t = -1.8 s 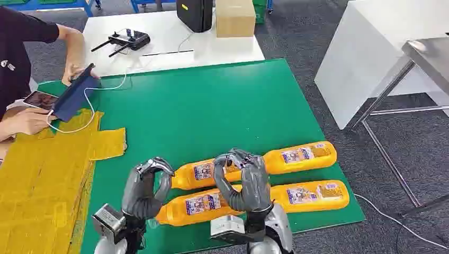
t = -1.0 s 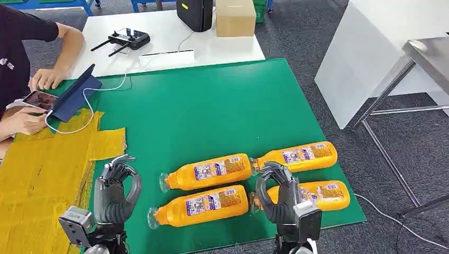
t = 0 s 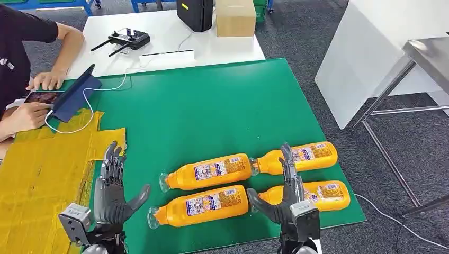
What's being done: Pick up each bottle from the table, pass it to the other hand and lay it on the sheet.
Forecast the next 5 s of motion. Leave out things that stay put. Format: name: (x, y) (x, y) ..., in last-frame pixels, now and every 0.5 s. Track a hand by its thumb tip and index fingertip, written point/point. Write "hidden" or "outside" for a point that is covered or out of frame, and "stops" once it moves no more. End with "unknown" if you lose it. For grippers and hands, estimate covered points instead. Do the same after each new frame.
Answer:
orange detergent bottle: (208, 172) (208, 172) (208, 172) (208, 172) (208, 170) (206, 166) (204, 164) (205, 161) (213, 150) (220, 140) (232, 128)
left robot hand: (149, 186)/(120, 147) (153, 183)/(129, 148) (156, 180)/(135, 147) (158, 177)/(137, 145) (167, 167)/(151, 134) (174, 164)/(158, 132) (180, 164)/(165, 133) (184, 166)/(170, 134) (184, 170)/(170, 139) (184, 174)/(170, 143) (183, 177)/(169, 146)
right robot hand: (248, 189)/(281, 159) (242, 185)/(260, 145) (236, 182)/(243, 136) (232, 183)/(235, 137) (222, 181)/(217, 141) (218, 180)/(212, 145) (217, 178)/(209, 147) (217, 174)/(210, 147) (224, 167)/(219, 137) (230, 160)/(228, 127) (237, 150)/(244, 119)
human hand on the right: (29, 87)/(37, 89) (32, 87)/(40, 91) (34, 83)/(45, 90) (55, 76)/(63, 85) (64, 75)/(69, 84) (64, 76)/(71, 84) (64, 76)/(71, 84) (63, 76)/(70, 84) (61, 76)/(67, 86) (58, 76)/(63, 87) (56, 76)/(61, 88)

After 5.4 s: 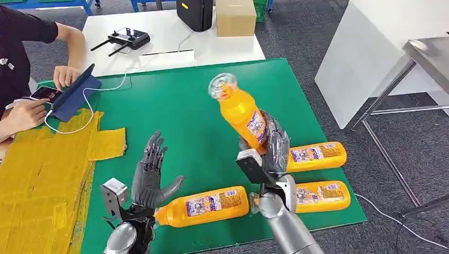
orange detergent bottle: (243, 116) (220, 135) (193, 146) (179, 148) (174, 149) (168, 152) (162, 155) (138, 150) (87, 132) (73, 137) (60, 155)
left robot hand: (182, 178)/(167, 147) (181, 167)/(169, 137) (189, 167)/(175, 136) (192, 168)/(174, 139) (190, 169)/(174, 142) (186, 169)/(171, 142) (181, 170)/(169, 142) (158, 163)/(145, 133) (105, 144)/(91, 111) (95, 145)/(80, 114) (83, 161)/(71, 133)
right robot hand: (241, 141)/(259, 112) (210, 163)/(232, 142) (191, 177)/(206, 144) (187, 182)/(195, 143) (184, 183)/(188, 143) (180, 185)/(180, 143) (175, 187)/(173, 143) (177, 189)/(178, 141) (187, 192)/(201, 135) (194, 194)/(210, 135) (195, 194)/(209, 136)

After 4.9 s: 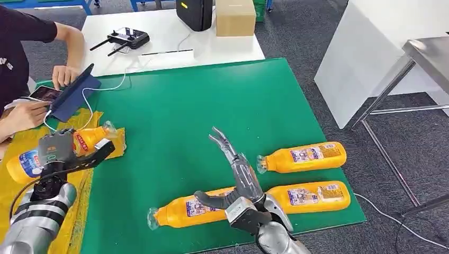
orange detergent bottle: (60, 154) (61, 160) (63, 155) (68, 159) (77, 156) (76, 156) (76, 156) (77, 157) (77, 157) (61, 144) (34, 122)
orange detergent bottle: (201, 207) (201, 207) (201, 207) (201, 207) (201, 207) (201, 207) (199, 203) (195, 193) (195, 186) (203, 172) (216, 151)
left robot hand: (83, 160)/(71, 131) (83, 165)/(71, 140) (86, 161)/(67, 133) (93, 161)/(75, 133) (112, 156)/(87, 122) (122, 145)/(92, 112) (133, 139)/(101, 106) (141, 139)/(110, 104) (143, 139)/(113, 104) (151, 147)/(127, 113) (164, 160)/(152, 127)
right robot hand: (196, 194)/(210, 136) (194, 194)/(208, 136) (193, 193)/(206, 136) (192, 192)/(205, 137) (200, 203)/(202, 152) (208, 218)/(200, 173) (207, 218)/(196, 179) (204, 207)/(195, 175) (204, 202)/(196, 172) (210, 191)/(210, 161) (221, 176)/(231, 145)
human hand on the left: (41, 103)/(51, 102) (42, 104)/(51, 105) (42, 104)/(52, 105) (42, 104)/(52, 105) (42, 104)/(52, 104) (41, 104)/(51, 103) (41, 105)/(51, 105) (42, 107)/(52, 108) (41, 125)/(53, 131) (35, 133)/(49, 141) (27, 128)/(42, 135)
human hand on the right: (53, 77)/(57, 89) (55, 78)/(58, 90) (49, 81)/(48, 92) (51, 80)/(53, 91) (50, 82)/(51, 93) (49, 82)/(50, 93) (45, 79)/(47, 89) (41, 84)/(42, 94) (45, 84)/(49, 94) (43, 83)/(50, 92) (36, 84)/(43, 91)

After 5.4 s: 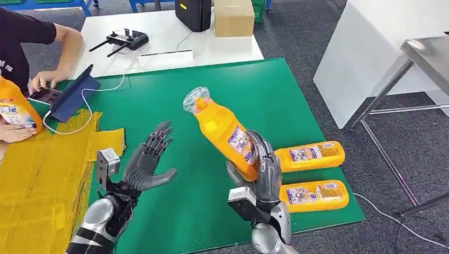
orange detergent bottle: (226, 135) (191, 149) (170, 159) (167, 159) (163, 154) (150, 144) (104, 124) (85, 133) (81, 145) (86, 143) (87, 145)
left robot hand: (175, 171)/(173, 138) (178, 171)/(175, 137) (178, 175)/(185, 140) (176, 171)/(182, 142) (172, 161)/(172, 137) (162, 153)/(158, 128) (118, 141)/(113, 106) (106, 142)/(97, 112) (105, 151)/(95, 124) (108, 152)/(99, 125) (115, 148)/(99, 120)
right robot hand: (229, 163)/(248, 132) (202, 176)/(214, 141) (183, 186)/(191, 150) (180, 191)/(190, 151) (177, 200)/(191, 150) (178, 197)/(200, 144) (189, 186)/(221, 130) (191, 184)/(224, 127) (189, 183)/(221, 126) (189, 183)/(220, 126) (194, 182)/(224, 126)
human hand on the left: (20, 124)/(36, 130) (20, 125)/(36, 130) (20, 124)/(36, 129) (20, 125)/(36, 130) (20, 124)/(36, 129) (20, 125)/(36, 130) (20, 124)/(36, 129) (23, 125)/(36, 130) (17, 127)/(28, 133) (15, 127)/(22, 137) (25, 128)/(32, 139)
human hand on the right: (30, 86)/(37, 91) (35, 80)/(36, 90) (32, 82)/(38, 90) (31, 83)/(38, 91) (36, 80)/(40, 91) (32, 86)/(38, 91) (35, 84)/(38, 93) (38, 78)/(43, 90) (44, 77)/(54, 90) stops

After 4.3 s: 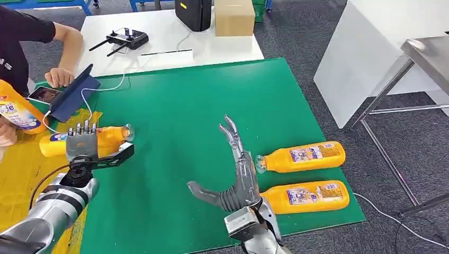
orange detergent bottle: (86, 142) (86, 145) (88, 146) (91, 147) (92, 146) (92, 146) (93, 147) (98, 131) (99, 95) (92, 79) (94, 80)
orange detergent bottle: (302, 157) (302, 157) (302, 157) (302, 157) (302, 157) (302, 157) (302, 154) (301, 152) (300, 152) (299, 150) (297, 147)
left robot hand: (105, 151)/(95, 123) (112, 153)/(105, 127) (118, 141)/(91, 110) (124, 129)/(78, 93) (130, 141)/(93, 108) (136, 147)/(109, 120) (143, 147)/(119, 122) (149, 145)/(127, 123) (151, 144)/(130, 123) stops
right robot hand: (189, 184)/(220, 126) (189, 182)/(221, 125) (200, 181)/(229, 127) (211, 179)/(238, 129) (262, 183)/(270, 140) (289, 177)/(298, 139) (295, 169)/(300, 132) (299, 164)/(299, 130) (307, 162)/(305, 133) (312, 162)/(310, 133) (310, 159)/(309, 136)
human hand on the left: (8, 126)/(15, 135) (25, 128)/(32, 139) (25, 128)/(33, 138) (26, 127)/(33, 138) (18, 133)/(26, 145) (42, 135)/(44, 145) (52, 135)/(53, 143) (65, 124)/(75, 135) (85, 106)/(108, 114) (73, 106)/(96, 104) (31, 118)/(45, 123)

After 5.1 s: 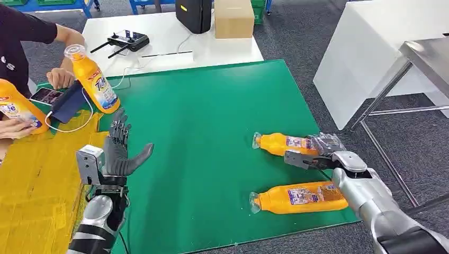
orange detergent bottle: (15, 106) (21, 114) (45, 108) (70, 102) (89, 97) stops
orange detergent bottle: (297, 146) (268, 124) (235, 130) (203, 136) (177, 141) (176, 143) (159, 139) (106, 138) (69, 150) (81, 157) (93, 149)
left robot hand: (152, 145)/(130, 125) (155, 149)/(137, 127) (168, 149)/(153, 122) (181, 148)/(170, 118) (191, 148)/(184, 116) (191, 150)/(186, 122) (176, 142)/(168, 121) (132, 135)/(118, 115) (104, 149)/(92, 122) (116, 160)/(110, 133) (124, 158)/(121, 132)
right robot hand: (310, 159)/(309, 137) (270, 149)/(282, 123) (239, 155)/(250, 129) (208, 161)/(218, 134) (184, 166)/(193, 138) (183, 169)/(192, 141) (179, 174)/(191, 137) (183, 181)/(201, 126) (198, 181)/(222, 124) (202, 182)/(227, 125) (204, 181)/(228, 124)
human hand on the left: (22, 120)/(35, 126) (35, 123)/(56, 128) (32, 115)/(48, 119) (29, 106)/(39, 110) (27, 100)/(34, 103) (30, 100)/(44, 102) (32, 100)/(50, 101) stops

